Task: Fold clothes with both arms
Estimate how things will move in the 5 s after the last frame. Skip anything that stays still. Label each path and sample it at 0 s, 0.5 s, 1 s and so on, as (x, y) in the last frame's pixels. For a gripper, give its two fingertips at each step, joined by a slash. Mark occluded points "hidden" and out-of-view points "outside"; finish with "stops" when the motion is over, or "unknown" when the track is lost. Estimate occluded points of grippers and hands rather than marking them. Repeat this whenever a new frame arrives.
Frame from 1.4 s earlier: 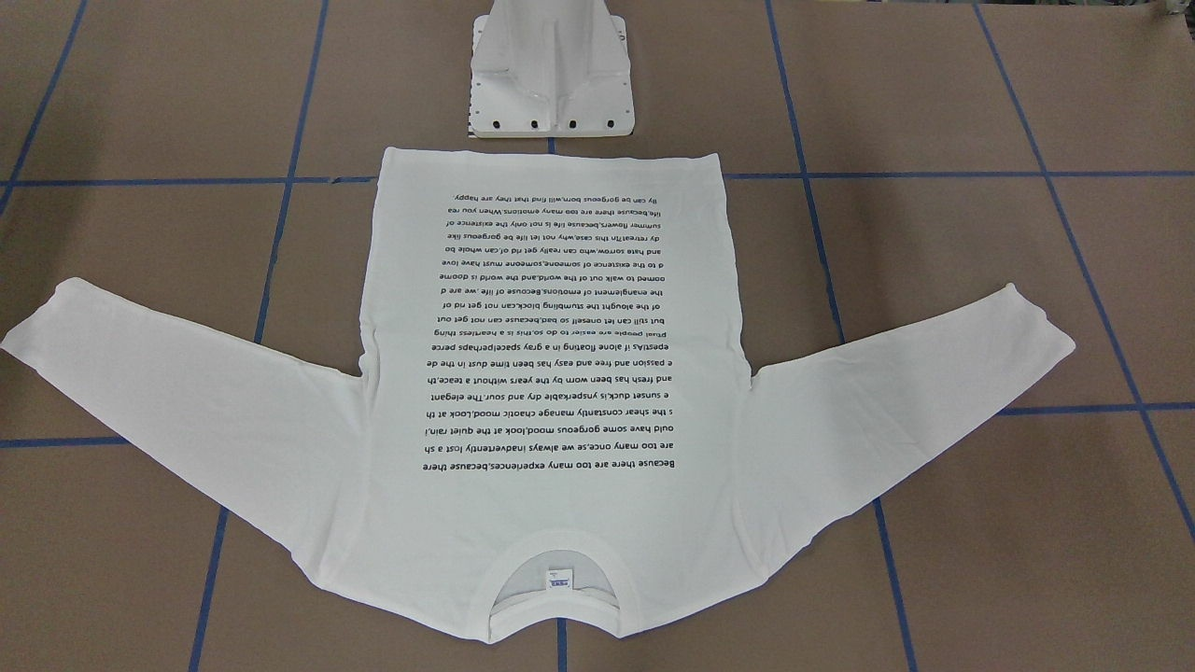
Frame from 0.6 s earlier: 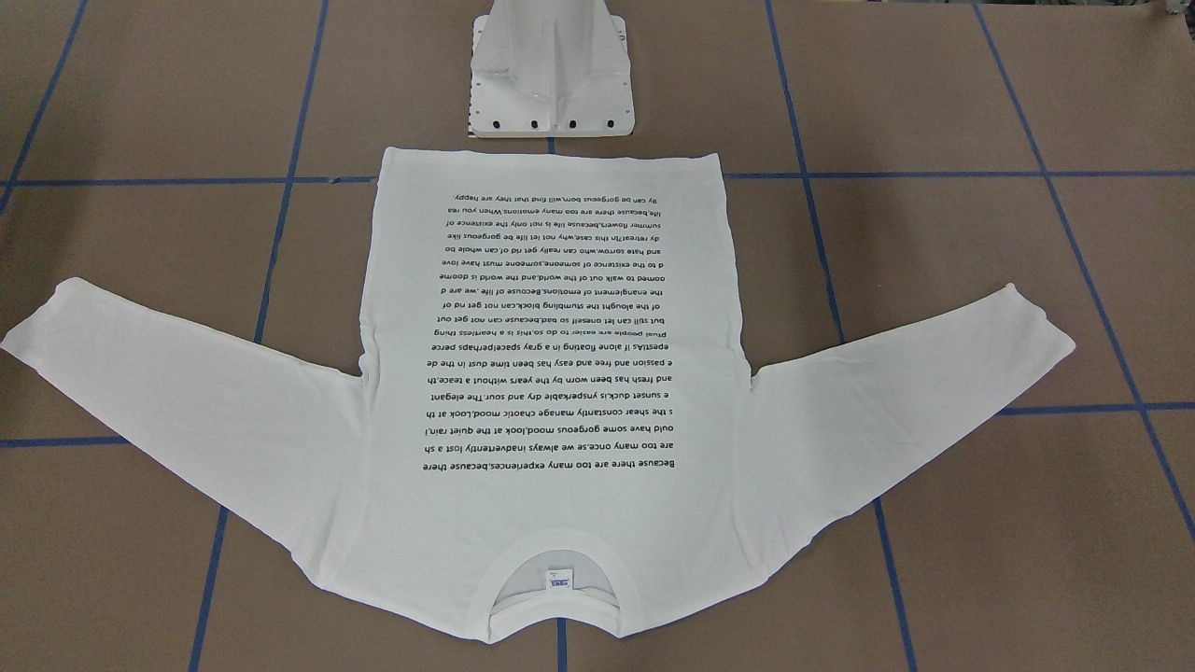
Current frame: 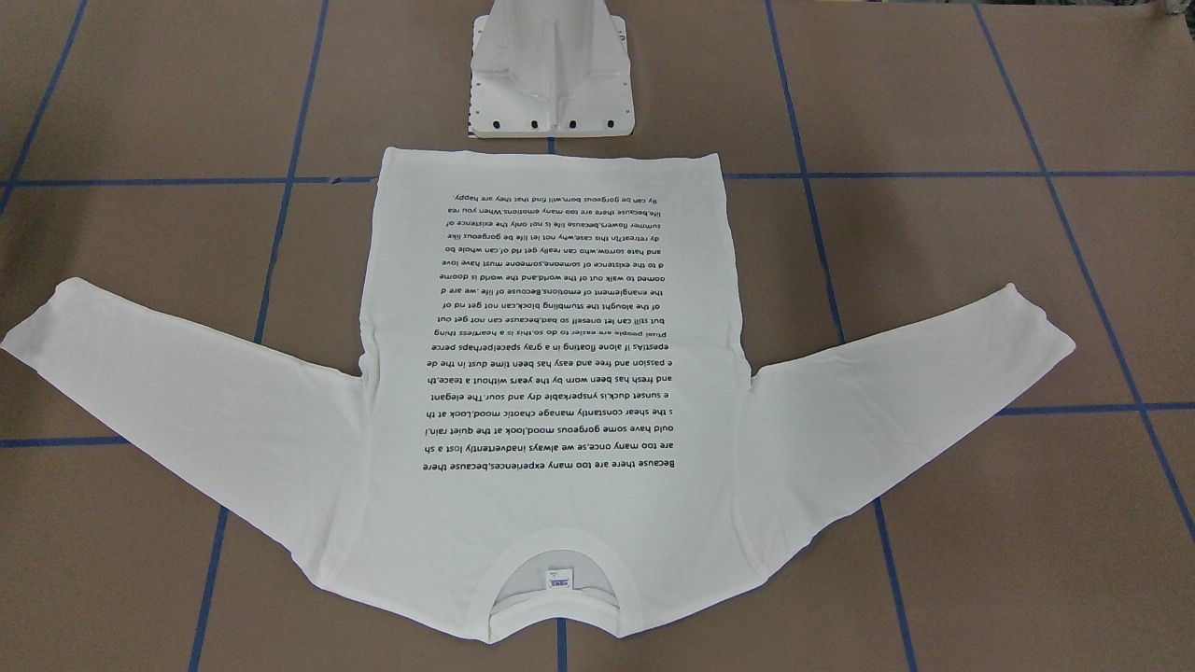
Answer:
robot's right gripper: outside outside outside (14, 338)/outside (49, 335)/outside (57, 329)/(2, 339) (58, 333)/(18, 340) (54, 337)/(29, 341) (48, 333)/(30, 336) (45, 332)/(27, 334) (44, 322)/(43, 323)

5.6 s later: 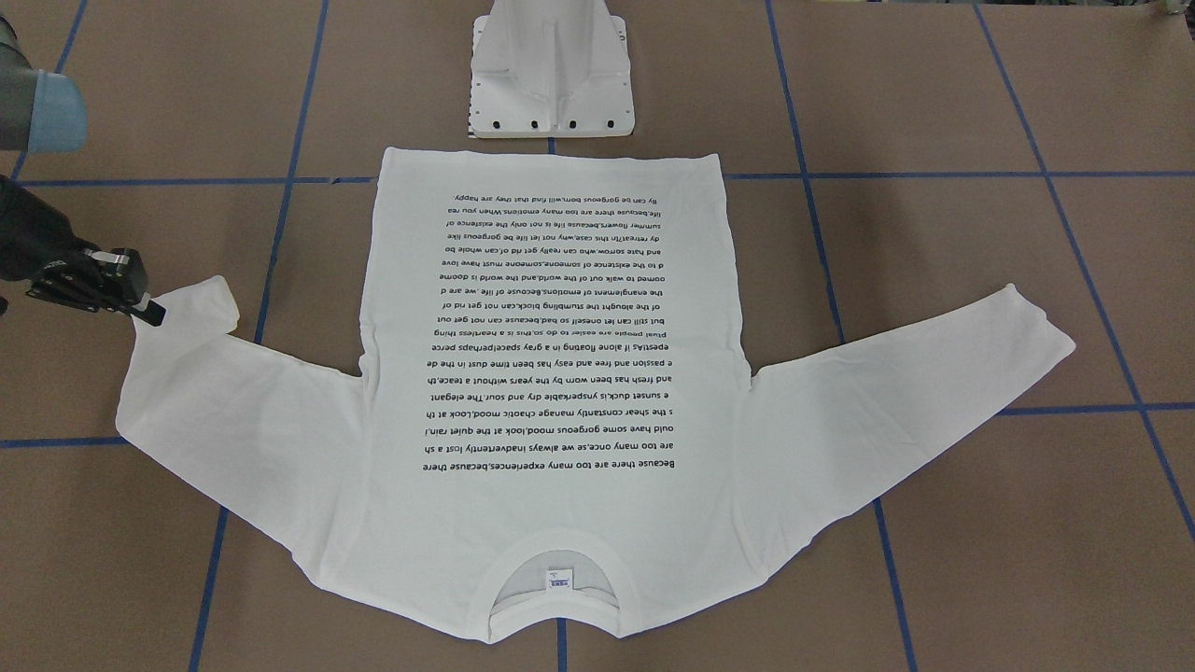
white printed long-sleeve shirt: (545, 403) (571, 402) (596, 401) stops
robot's left gripper: outside outside outside outside outside outside outside (1182, 332)/(1119, 329) (1077, 313)/(1028, 318) (1074, 310)/(1025, 321) (1059, 312)/(1013, 321)
robot's right gripper: (159, 319)/(158, 319) (357, 321)/(355, 321) (573, 275)/(571, 275) (628, 287)/(627, 288) (686, 359)/(685, 359) (767, 370)/(741, 379) (791, 353)/(714, 377) (678, 342)/(598, 350) (488, 300)/(402, 307) (355, 272)/(268, 282) (334, 267)/(247, 277)

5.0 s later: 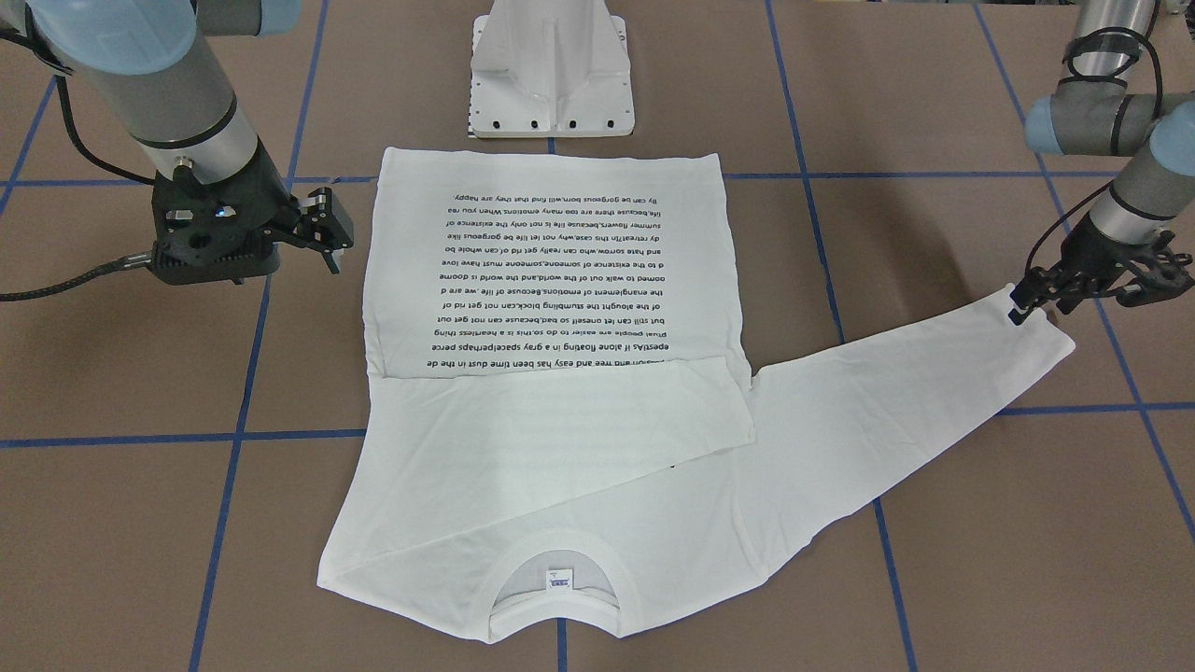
white printed long-sleeve shirt: (596, 401) (596, 401) (596, 401) (595, 401) (592, 401) (577, 401) (565, 400) (555, 398) stops
robot's left gripper: (1060, 312)/(1013, 321) (1053, 315)/(1014, 322) (1042, 319)/(1024, 323) (1026, 319)/(1025, 320) (973, 314)/(972, 314) (820, 342)/(819, 342) (620, 355)/(619, 355) (486, 279)/(484, 280) (470, 333)/(469, 333) (445, 331)/(443, 331) (435, 324)/(433, 325)
robot's right gripper: (334, 267)/(247, 277) (335, 265)/(248, 276) (337, 264)/(250, 275) (334, 265)/(246, 276) (293, 256)/(205, 266) (225, 257)/(138, 269) (171, 253)/(89, 264) (164, 259)/(82, 269) (165, 267)/(83, 276) stops

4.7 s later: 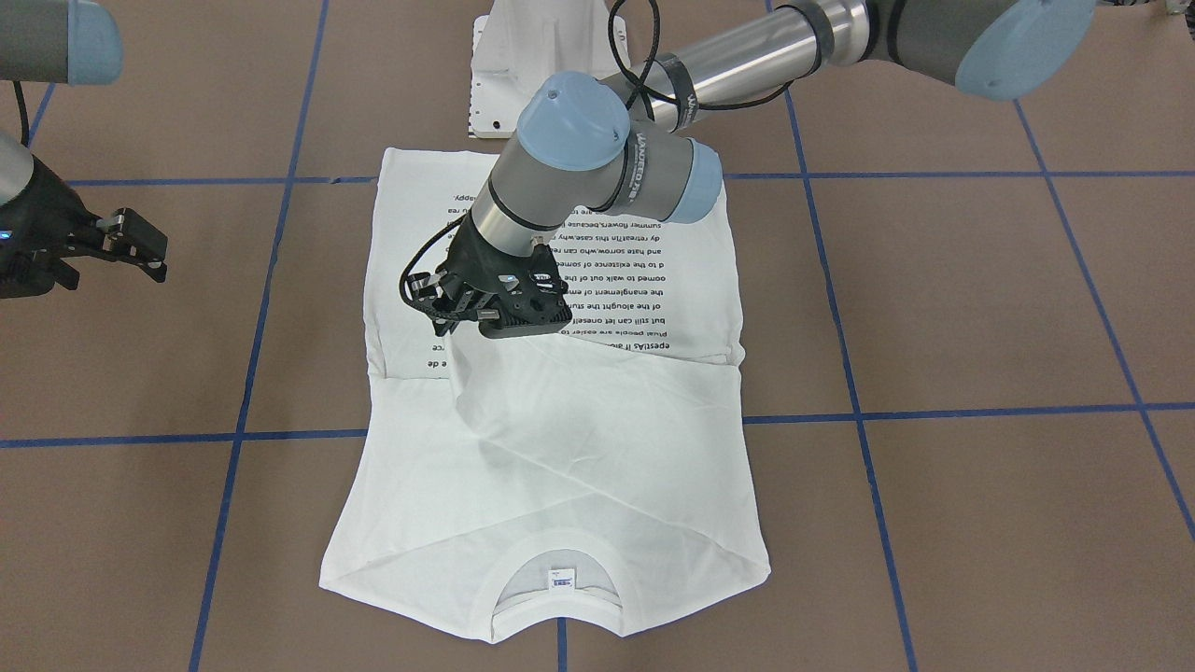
robot's left gripper: (441, 330)/(440, 330) (438, 323)/(422, 324) (480, 316)/(417, 314) (597, 269)/(528, 261) (721, 219)/(653, 204) (769, 212)/(703, 198) stops
robot's right gripper: (162, 275)/(81, 282) (162, 276)/(81, 283) (165, 275)/(84, 283) (246, 266)/(174, 269) (364, 208)/(301, 207) (413, 171)/(355, 170) (421, 164)/(364, 162) (419, 162)/(365, 160) (418, 158)/(370, 156) stops

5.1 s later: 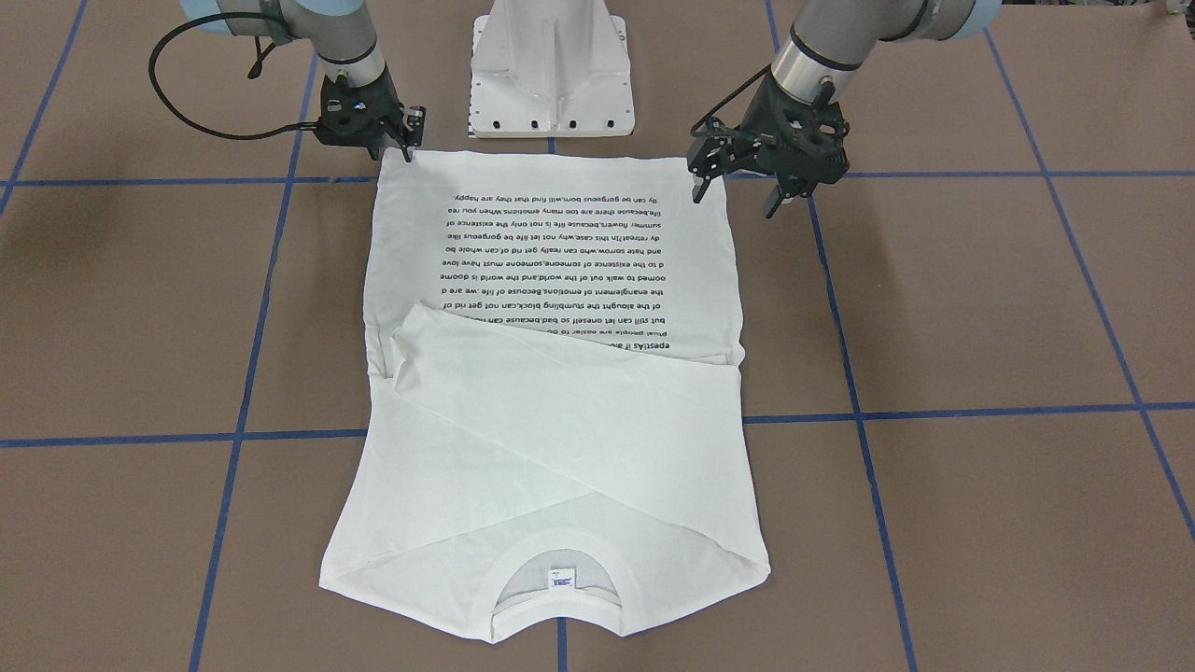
robot's left gripper: (762, 216)/(697, 201) (762, 216)/(697, 201) (762, 216)/(697, 202) (770, 219)/(708, 212) (747, 185)/(694, 186) (730, 162)/(683, 170) (728, 157)/(683, 165) (723, 161)/(685, 168) (711, 165)/(694, 168) stops
robot's right gripper: (409, 158)/(377, 156) (399, 158)/(387, 157) (393, 156)/(392, 156) (397, 157)/(396, 157) (406, 152)/(405, 152) (414, 153)/(412, 153) (422, 152)/(420, 152) (419, 156)/(418, 156) (415, 160)/(413, 160) stops

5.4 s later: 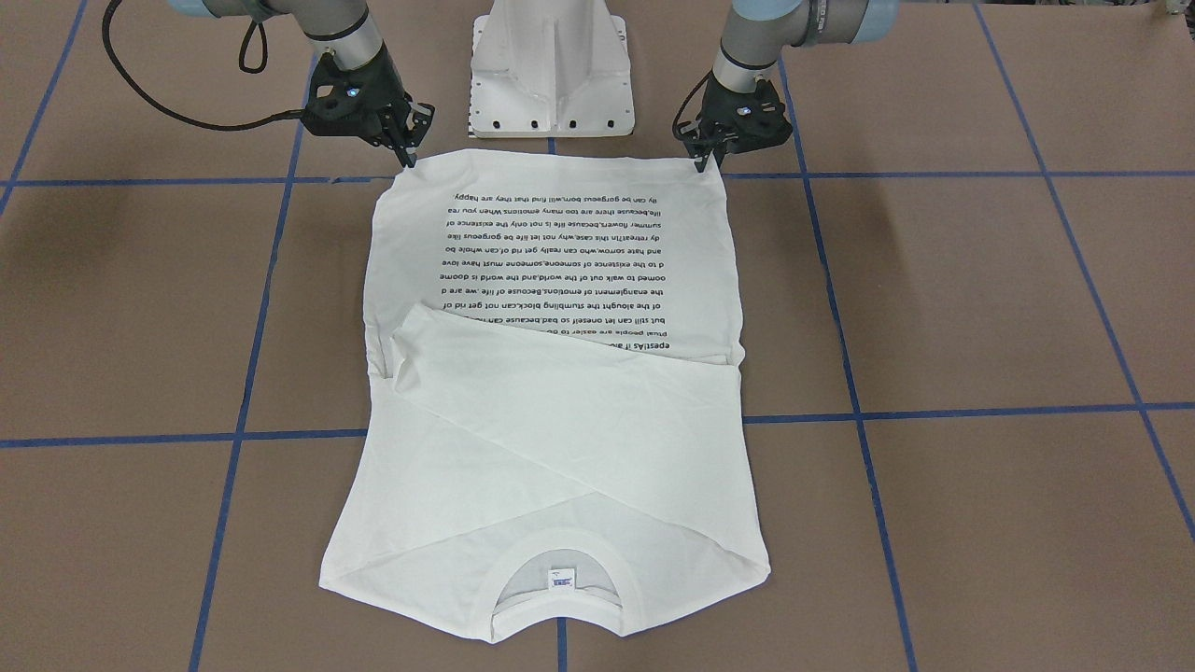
white printed long-sleeve shirt: (551, 398) (551, 396) (552, 384) (554, 347) (556, 289) (558, 306) (560, 334) (562, 362) (562, 378) (562, 391) (562, 392)
robot's left gripper: (713, 168)/(697, 171) (702, 162)/(699, 163) (695, 131)/(693, 131) (695, 84)/(693, 84) (696, 34)/(694, 34) (701, 25)/(699, 25) (714, 81)/(712, 81) (738, 198)/(736, 198) (759, 265)/(757, 266) (763, 360)/(762, 361) (779, 415)/(777, 415)
robot's right gripper: (411, 163)/(410, 163) (413, 163)/(412, 163) (397, 154)/(396, 154) (370, 105)/(369, 105) (358, 31)/(357, 31) (351, 41)/(350, 41) (339, 120)/(337, 120) (315, 236)/(313, 236) (321, 323)/(320, 323) (333, 391)/(331, 390) (325, 435)/(323, 434)

